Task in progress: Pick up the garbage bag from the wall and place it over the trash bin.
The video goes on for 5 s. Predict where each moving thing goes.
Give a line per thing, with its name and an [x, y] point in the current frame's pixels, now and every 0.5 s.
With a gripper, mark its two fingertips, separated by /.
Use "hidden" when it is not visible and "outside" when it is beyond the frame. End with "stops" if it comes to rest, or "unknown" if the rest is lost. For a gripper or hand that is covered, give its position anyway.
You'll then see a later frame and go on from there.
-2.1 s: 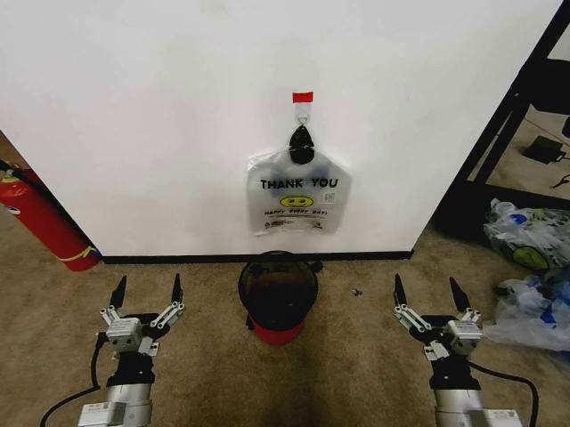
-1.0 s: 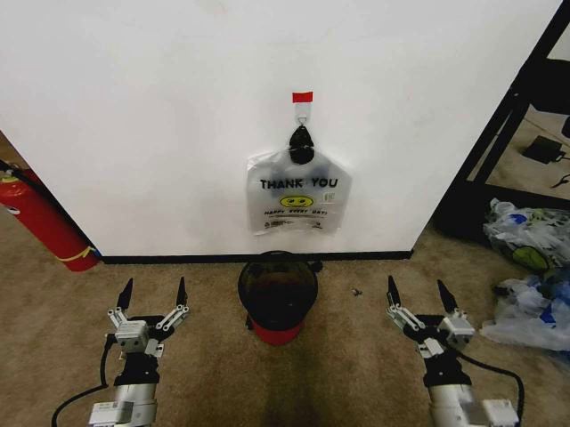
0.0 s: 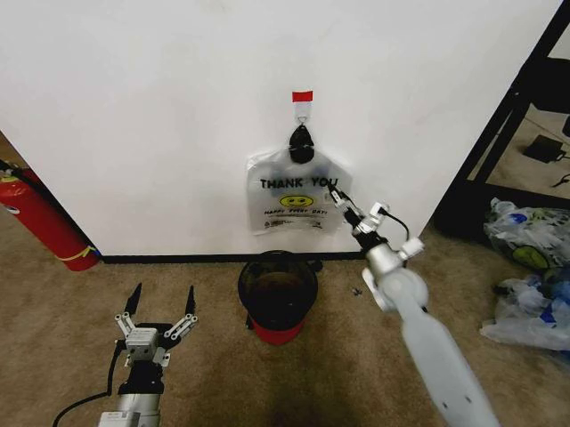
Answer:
robot's left gripper: [142, 286]/[189, 287] [140, 288]/[188, 289] [139, 289]/[187, 289] [139, 289]/[187, 289] [143, 290]/[190, 291] [148, 289]/[194, 290] [149, 289]/[195, 290] [148, 287]/[194, 289] [149, 286]/[195, 287] [155, 284]/[199, 284] [156, 282]/[200, 282]
robot's right gripper: [341, 192]/[331, 184] [315, 167]/[304, 156] [307, 161]/[296, 150] [309, 165]/[299, 154] [308, 158]/[297, 147] [305, 156]/[296, 147] [303, 151]/[300, 148] [304, 151]/[304, 151] [305, 159]/[305, 159] [311, 184]/[311, 184] [315, 201]/[315, 201]

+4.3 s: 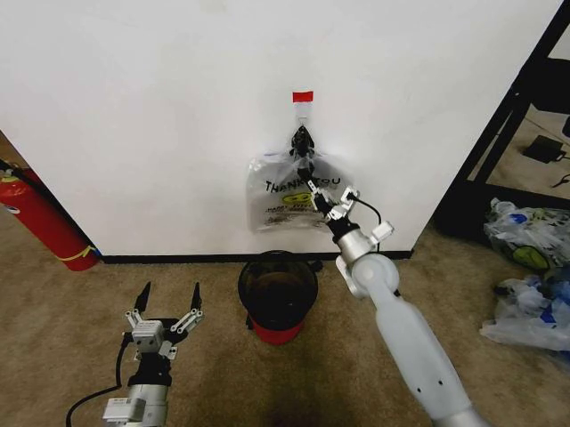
translucent plastic bag with blue handles: [300, 190] [301, 193] [302, 195] [301, 201] [307, 206] [316, 219] [313, 224] [312, 230] [309, 235] [313, 228] [309, 222]
robot's left gripper: [151, 285]/[195, 284] [156, 283]/[200, 283] [159, 282]/[202, 282] [162, 281]/[204, 282] [161, 282]/[204, 283] [160, 281]/[203, 282] [161, 281]/[204, 282] [163, 282]/[205, 283] [163, 282]/[206, 283] [166, 283]/[208, 284] [173, 270]/[215, 272]
robot's right gripper: [307, 176]/[307, 176] [314, 194]/[313, 194] [318, 210]/[318, 210] [318, 240]/[318, 240] [315, 267]/[315, 267] [317, 286]/[317, 286] [320, 309]/[320, 309] [321, 323]/[321, 323] [320, 337]/[320, 337] [320, 342]/[320, 342] [331, 283]/[331, 283]

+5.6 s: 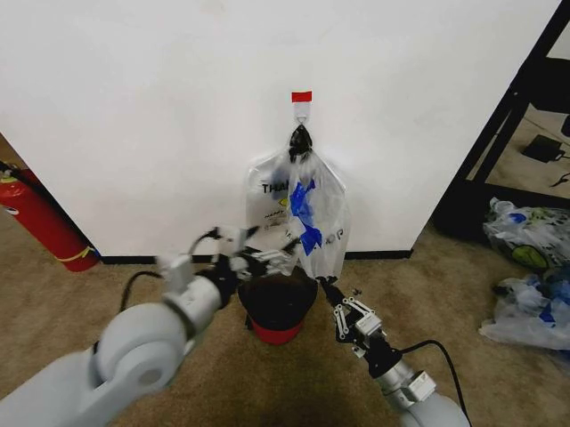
translucent plastic bag with blue handles: [311, 220] [313, 220] [314, 218] [313, 215] [302, 216] [286, 211] [296, 213] [299, 215] [298, 215] [302, 218] [306, 221]
robot's left gripper: [258, 229]/[294, 239] [291, 238]/[322, 251] [302, 233]/[320, 240] [312, 227]/[314, 228] [287, 209]/[287, 209] [277, 216]/[277, 216] [293, 224]/[293, 224] [294, 229]/[294, 229] [297, 229]/[297, 229] [292, 223]/[292, 223] [266, 228]/[266, 228]
robot's right gripper: [324, 284]/[324, 284] [335, 281]/[335, 281] [338, 282]/[338, 282] [341, 283]/[341, 283] [356, 280]/[351, 283] [380, 244]/[353, 258] [365, 216]/[334, 241] [325, 224]/[309, 242] [316, 231]/[313, 234] [330, 229]/[330, 229] [349, 222]/[349, 222]

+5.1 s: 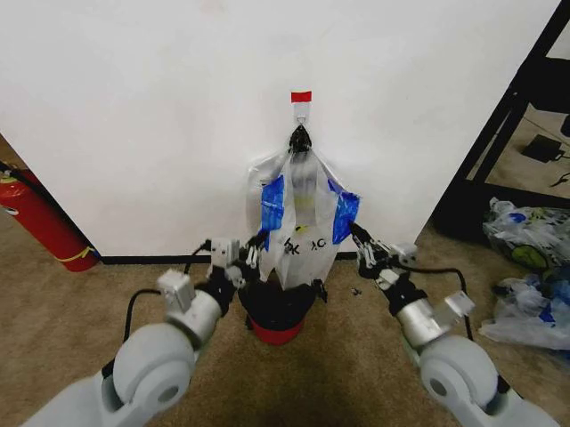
translucent plastic bag with blue handles: [306, 222] [308, 232] [297, 231] [296, 231] [296, 231] [297, 231] [294, 231] [294, 234] [302, 240] [306, 241] [308, 239]
robot's left gripper: [265, 237]/[265, 237] [267, 266]/[267, 266] [267, 280]/[267, 280] [268, 279]/[269, 279] [284, 279]/[284, 279] [289, 277]/[290, 277] [292, 279]/[292, 279] [288, 274]/[288, 274] [272, 283]/[272, 283] [270, 299]/[271, 299] [262, 258]/[267, 259]
robot's right gripper: [353, 226]/[353, 226] [359, 255]/[359, 255] [345, 285]/[344, 285] [351, 249]/[346, 251] [343, 242]/[324, 262] [316, 231]/[295, 257] [314, 233]/[306, 243] [320, 236]/[320, 236] [324, 257]/[324, 257] [332, 276]/[332, 276] [334, 270]/[334, 270]

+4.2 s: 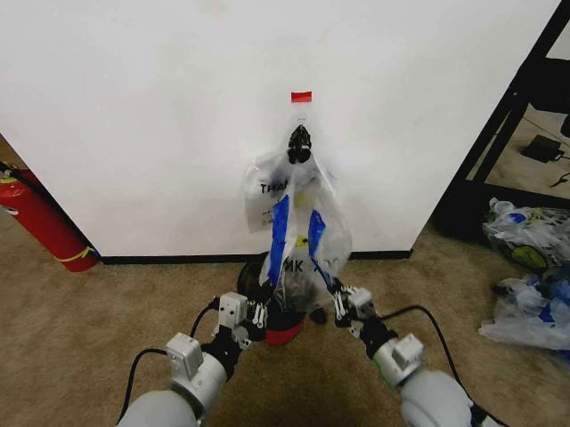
robot's left gripper: [272, 292]/[272, 292] [270, 294]/[270, 294] [251, 243]/[264, 248] [250, 227]/[271, 224] [247, 235]/[269, 233] [263, 234]/[274, 233] [274, 234]/[274, 234] [261, 226]/[261, 226] [258, 282]/[258, 282] [248, 243]/[253, 244] [255, 232]/[273, 238]
robot's right gripper: [326, 279]/[326, 279] [334, 272]/[334, 273] [333, 269]/[333, 269] [336, 268]/[335, 268] [337, 268]/[337, 268] [339, 268]/[338, 268] [341, 266]/[340, 266] [338, 263]/[338, 263] [329, 292]/[329, 293] [332, 288]/[332, 288] [335, 287]/[335, 287]

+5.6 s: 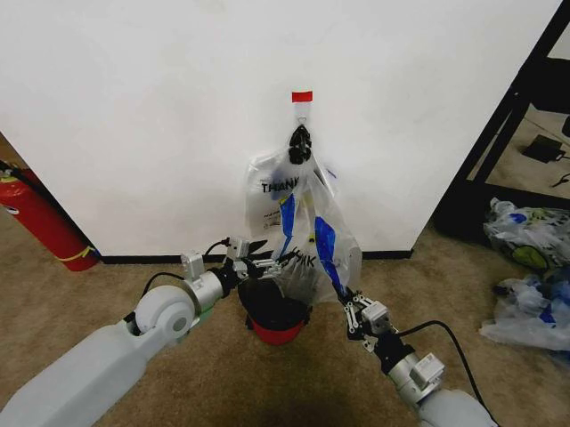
translucent plastic bag with blue handles: [316, 243] [317, 243] [317, 242] [313, 243] [299, 274] [299, 263] [295, 258] [286, 263] [281, 270] [285, 281] [288, 289]
robot's left gripper: [267, 243]/[292, 253] [276, 245]/[295, 253] [282, 246]/[286, 247] [279, 248]/[280, 248] [268, 296]/[268, 296] [273, 258]/[273, 258] [263, 254]/[263, 254] [252, 239]/[252, 239] [254, 267]/[254, 267] [249, 291]/[249, 291] [246, 305]/[246, 305]
robot's right gripper: [336, 284]/[335, 285] [336, 284]/[336, 284] [336, 283]/[336, 283] [335, 282]/[335, 282] [326, 315]/[326, 315] [341, 266]/[341, 266] [331, 255]/[331, 255] [320, 241]/[320, 241] [319, 277]/[319, 277] [339, 291]/[339, 291] [345, 301]/[345, 301]

